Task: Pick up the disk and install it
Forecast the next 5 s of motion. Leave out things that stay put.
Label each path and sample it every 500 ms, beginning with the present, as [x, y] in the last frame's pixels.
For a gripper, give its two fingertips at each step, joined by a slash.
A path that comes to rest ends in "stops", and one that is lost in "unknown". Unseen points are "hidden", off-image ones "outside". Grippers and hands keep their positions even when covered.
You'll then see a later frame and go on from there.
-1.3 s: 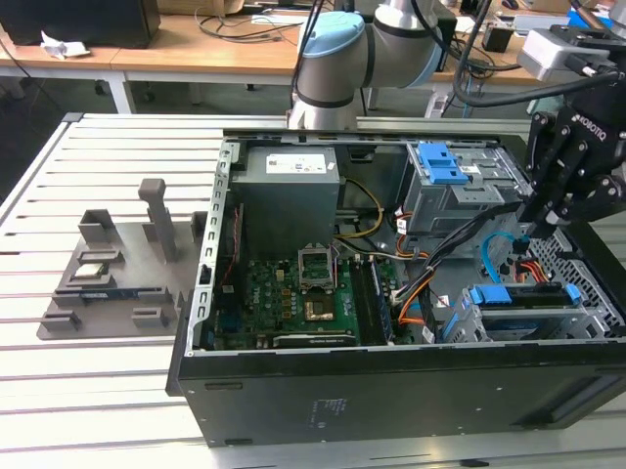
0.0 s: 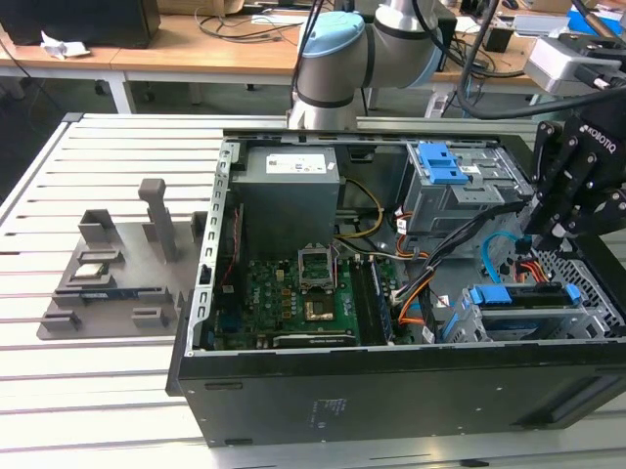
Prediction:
black Robotiq gripper: [527, 231]/[542, 250] [516, 233]/[530, 253] [508, 236]/[521, 255] [510, 241]/[519, 253] [511, 241]/[518, 253] [511, 243]/[519, 255] [515, 253]/[522, 265] [515, 260]/[523, 272] [514, 264]/[522, 276] [513, 266]/[520, 278] [514, 269]/[522, 281]

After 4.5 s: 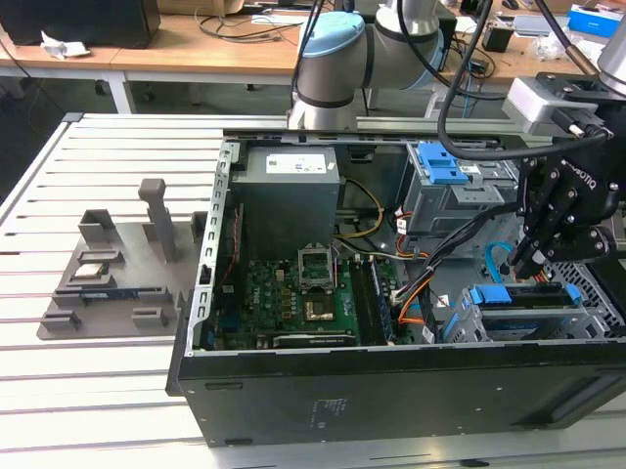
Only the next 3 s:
black Robotiq gripper: [513, 266]/[520, 278] [514, 269]/[522, 281] [515, 272]/[523, 284] [516, 275]/[523, 287] [516, 278]/[524, 290] [516, 281]/[524, 293] [516, 284]/[524, 296]

